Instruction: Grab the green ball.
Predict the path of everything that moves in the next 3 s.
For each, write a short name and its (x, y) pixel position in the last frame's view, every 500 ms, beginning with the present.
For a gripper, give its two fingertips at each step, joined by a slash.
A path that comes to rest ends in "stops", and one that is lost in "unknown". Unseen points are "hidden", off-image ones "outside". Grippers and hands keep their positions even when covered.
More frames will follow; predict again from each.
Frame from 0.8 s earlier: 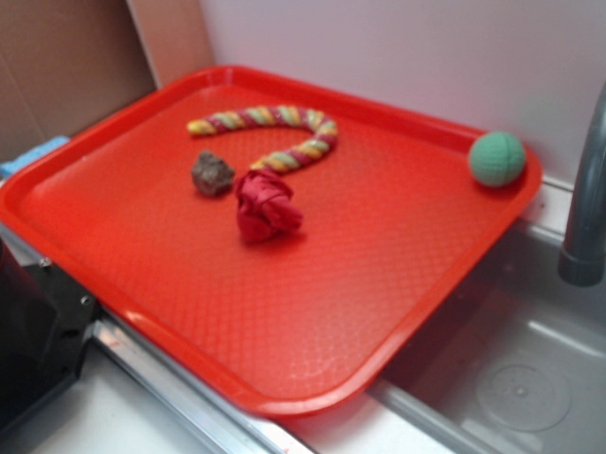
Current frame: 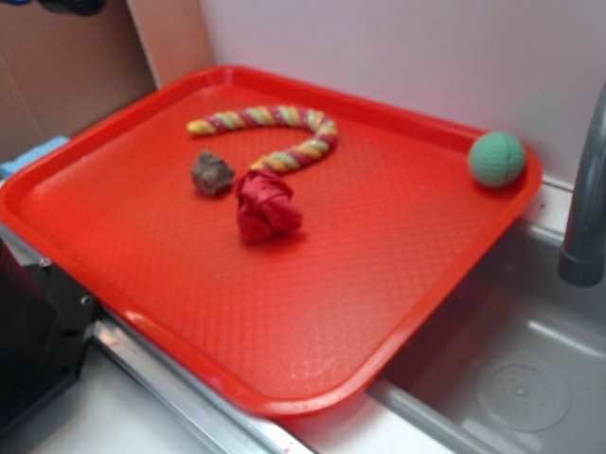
green ball: (496, 160) (496, 160) (496, 160) (496, 160) (496, 162) (495, 169) (494, 174)
robot gripper: (11, 4)/(62, 13) (144, 33)/(208, 34) (272, 69)/(343, 68) (374, 106)/(444, 114) (445, 132)/(511, 151) (464, 153)/(511, 170) (475, 165)/(511, 182)

